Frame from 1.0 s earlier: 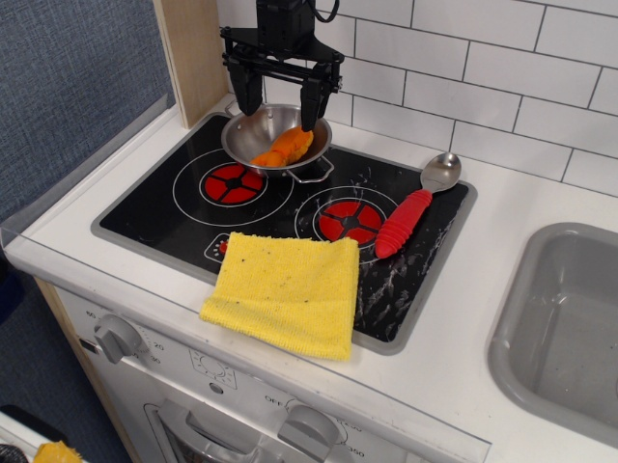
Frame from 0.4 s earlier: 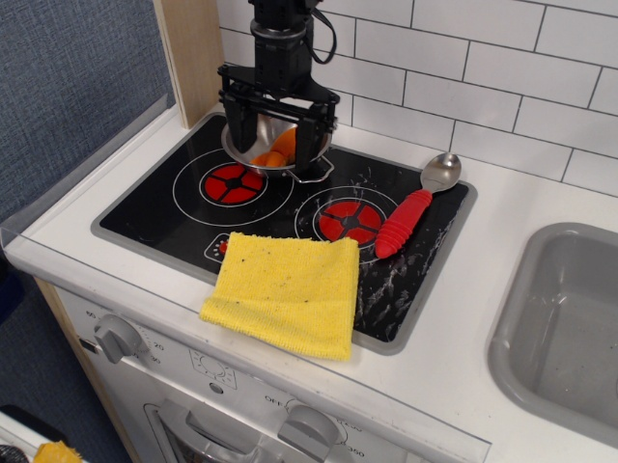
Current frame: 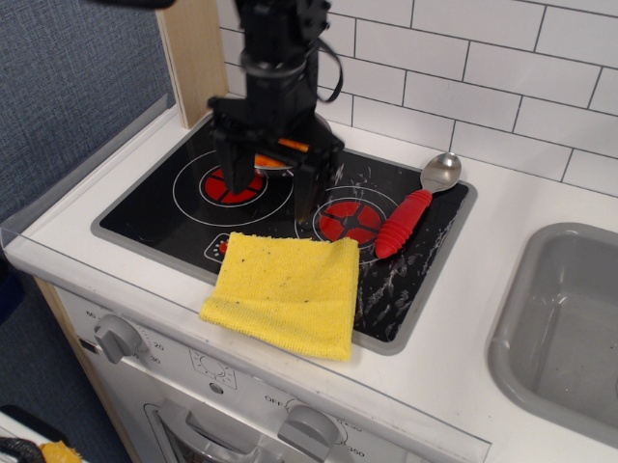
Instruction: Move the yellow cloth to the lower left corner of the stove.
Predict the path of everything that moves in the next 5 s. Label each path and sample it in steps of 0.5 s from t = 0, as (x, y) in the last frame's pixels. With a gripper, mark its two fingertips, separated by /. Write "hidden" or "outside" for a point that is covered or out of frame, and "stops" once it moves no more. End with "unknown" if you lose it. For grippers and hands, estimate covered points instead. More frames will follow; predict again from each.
yellow cloth: (286, 292) (287, 291) (283, 285) (275, 277) (270, 272) (270, 269) (263, 259) (209, 201) (111, 201) (116, 218) (174, 238)
black robot gripper: (236, 194)/(302, 215) (235, 265)/(298, 294) (239, 276)/(295, 307) (235, 261)/(281, 294) (232, 253)/(270, 286) (231, 248)/(271, 287) (224, 235)/(264, 276) (169, 163)/(204, 200) (89, 173)/(132, 196) (91, 188)/(135, 213) (144, 209)/(194, 234)

